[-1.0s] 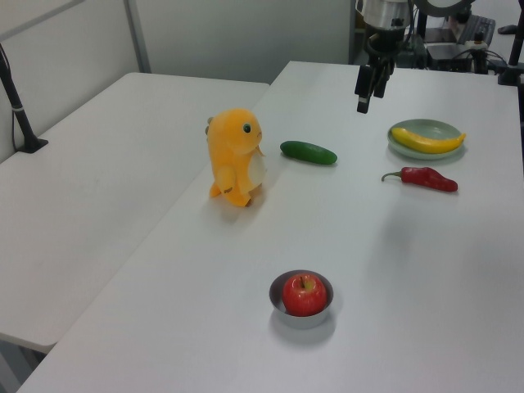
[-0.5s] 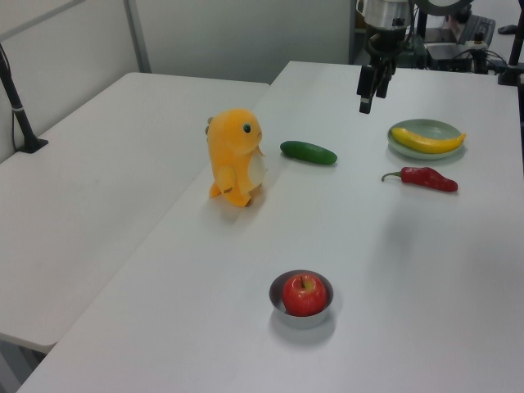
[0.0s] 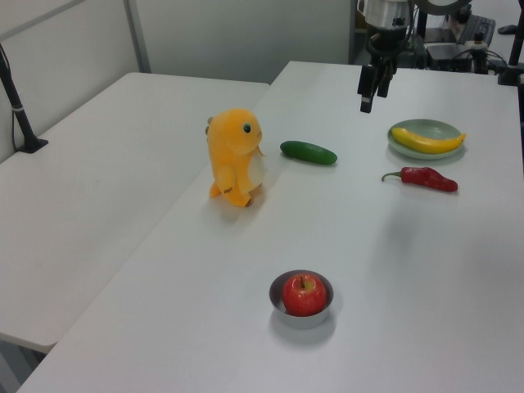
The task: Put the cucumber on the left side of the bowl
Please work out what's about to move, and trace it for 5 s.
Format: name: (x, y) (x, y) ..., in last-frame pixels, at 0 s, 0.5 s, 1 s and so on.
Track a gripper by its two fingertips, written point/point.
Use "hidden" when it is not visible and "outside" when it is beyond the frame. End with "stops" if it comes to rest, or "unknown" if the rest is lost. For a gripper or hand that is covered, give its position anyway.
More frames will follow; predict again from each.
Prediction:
green cucumber: (309, 152) (309, 152) (309, 152) (309, 152) (309, 152) (309, 152) (309, 152) (309, 152) (309, 151) (309, 142) (316, 144)
gripper: (381, 97)/(366, 111) (381, 97)/(366, 112) (382, 98)/(367, 112) (378, 101)/(361, 115) (351, 106)/(337, 123) (335, 109)/(321, 127) (322, 126)/(309, 144) (324, 135)/(312, 155) (317, 144)/(310, 160) (313, 143)/(308, 154) (327, 143)/(321, 154)

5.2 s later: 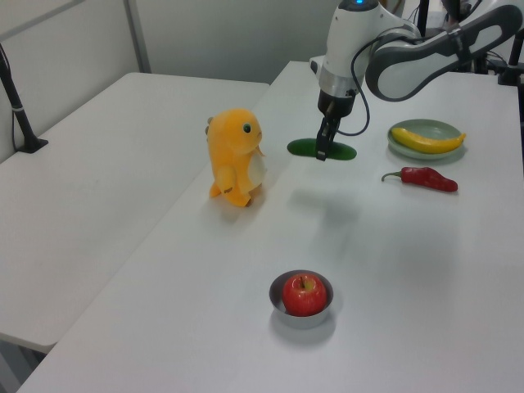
green cucumber: (322, 149) (308, 188) (296, 249) (305, 313) (293, 341) (289, 343) (294, 352) (299, 360) (298, 361) stops
gripper: (327, 147)/(322, 158) (313, 186)/(305, 197) (301, 248)/(292, 261) (309, 310)/(302, 328) (297, 336)/(292, 355) (294, 338)/(288, 356) (294, 329)/(286, 357) (286, 314)/(277, 343) (314, 206)/(303, 237) (377, 105)/(367, 133) (376, 102)/(362, 117)

